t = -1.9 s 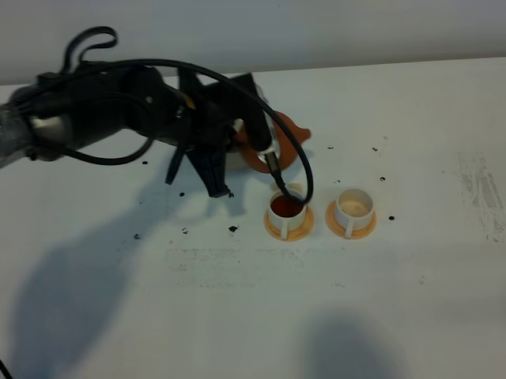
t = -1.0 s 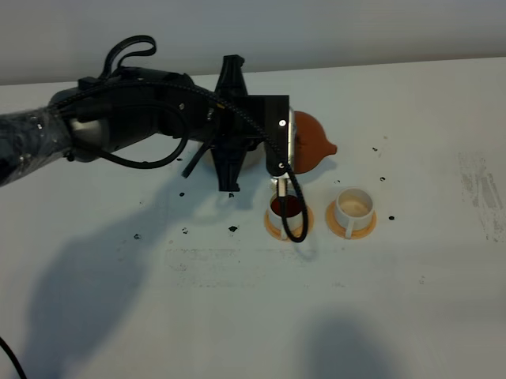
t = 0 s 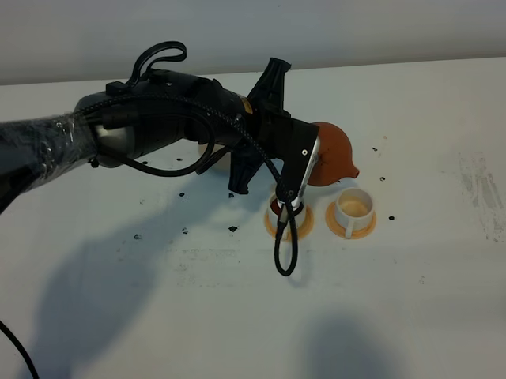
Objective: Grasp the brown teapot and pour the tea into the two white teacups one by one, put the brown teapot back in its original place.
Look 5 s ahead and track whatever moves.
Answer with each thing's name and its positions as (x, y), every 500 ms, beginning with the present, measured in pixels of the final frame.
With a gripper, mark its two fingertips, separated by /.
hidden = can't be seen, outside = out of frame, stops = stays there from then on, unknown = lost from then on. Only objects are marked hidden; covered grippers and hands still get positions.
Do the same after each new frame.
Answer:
black robot gripper: (289, 144)/(292, 136) (289, 146)/(294, 138) (288, 143)/(293, 135) (288, 138)/(293, 131) (292, 139)/(298, 132) (292, 138)/(298, 131) (293, 136)/(299, 130) (293, 135)/(300, 129) stops

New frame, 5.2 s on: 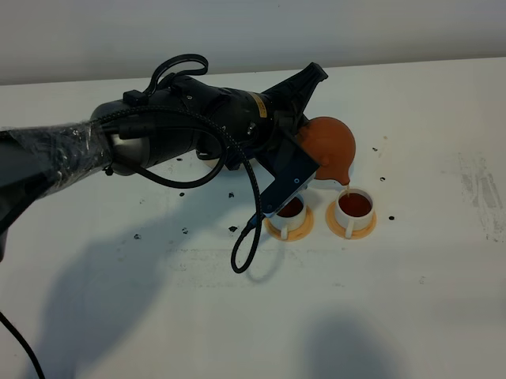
brown teapot: (326, 148) (325, 153) (322, 151) (317, 144) (317, 150) (317, 156) (318, 157) (320, 156) (282, 132) (254, 127) (233, 132)
black robot gripper: (298, 135)/(304, 129) (296, 140)/(301, 133) (291, 144)/(294, 135) (283, 146)/(283, 137) (287, 159)/(283, 151) (291, 172)/(284, 165) (294, 176)/(287, 170) (297, 176)/(289, 171) (260, 153)/(252, 147) (233, 150)/(225, 144) (211, 156)/(203, 151)

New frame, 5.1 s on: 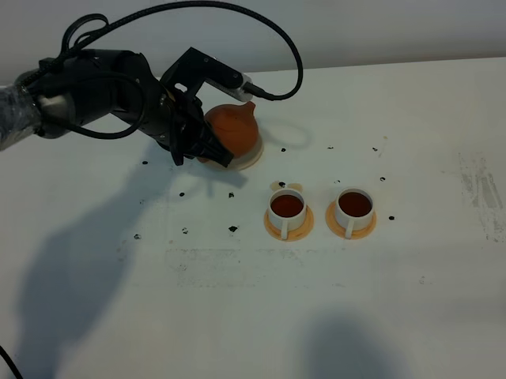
brown teapot: (229, 133) (221, 136) stops
black robot gripper: (207, 157)/(199, 152) (200, 159)/(192, 154) (201, 163)/(193, 158) (202, 164)/(189, 157) (182, 164)/(167, 157) (128, 164)/(115, 157) (75, 164)/(63, 158) (20, 197)/(8, 189) outside outside outside

